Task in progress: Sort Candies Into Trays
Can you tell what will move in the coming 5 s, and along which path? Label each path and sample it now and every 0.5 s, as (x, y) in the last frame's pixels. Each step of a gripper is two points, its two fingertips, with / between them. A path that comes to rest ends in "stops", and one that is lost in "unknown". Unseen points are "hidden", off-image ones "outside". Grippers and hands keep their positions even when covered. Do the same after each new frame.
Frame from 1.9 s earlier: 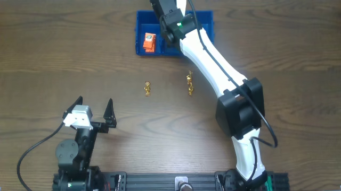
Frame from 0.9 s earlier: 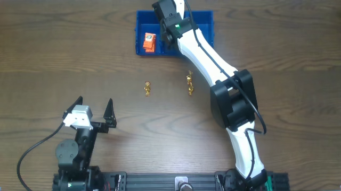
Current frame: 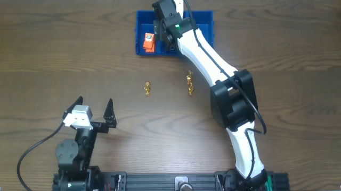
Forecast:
robot's right gripper: (163, 25)/(187, 25) (161, 36)/(186, 35) (135, 78)/(160, 75) (135, 85)/(158, 83) (142, 87)/(155, 87) (144, 86)/(151, 86) (146, 85)/(149, 85) (150, 82)/(154, 82) (200, 20)/(204, 21) (209, 23)/(213, 23) (207, 25)/(210, 26)

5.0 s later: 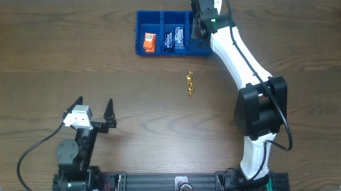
robot's right gripper: (207, 25)/(210, 26) (204, 30)/(208, 31) (203, 19)/(206, 19) (193, 18)/(218, 21) (187, 32)/(214, 32) (174, 70)/(199, 70) (178, 88)/(201, 88) (178, 87)/(197, 88) (183, 87)/(195, 87) (186, 86)/(194, 87) (188, 86)/(192, 87)

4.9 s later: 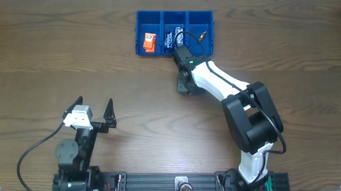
robot's right gripper: (188, 86)/(192, 87) (190, 84)/(194, 84) (197, 35)/(201, 36) (207, 16)/(211, 17) (203, 28)/(207, 28) (195, 30)/(214, 31) (188, 49)/(212, 51) (174, 65)/(197, 67) (178, 75)/(198, 77) (182, 74)/(198, 76) (183, 74)/(196, 76)

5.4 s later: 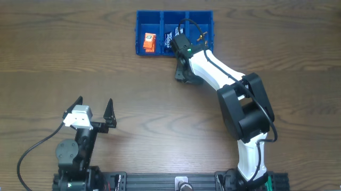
robot's right gripper: (185, 75)/(194, 77) (187, 75)/(191, 76) (187, 73)/(191, 74) (206, 17)/(211, 18) (208, 30)/(212, 30) (207, 29)/(212, 30) (197, 28)/(222, 31) (222, 14)/(251, 17) (244, 25)/(278, 28) (255, 66)/(290, 70) (246, 88)/(279, 89)

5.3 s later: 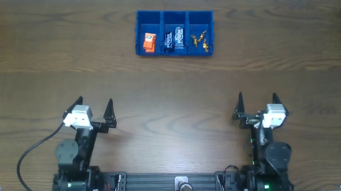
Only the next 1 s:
robot's right gripper: (243, 91)/(275, 92) (238, 95)/(268, 96) (238, 95)/(267, 96)

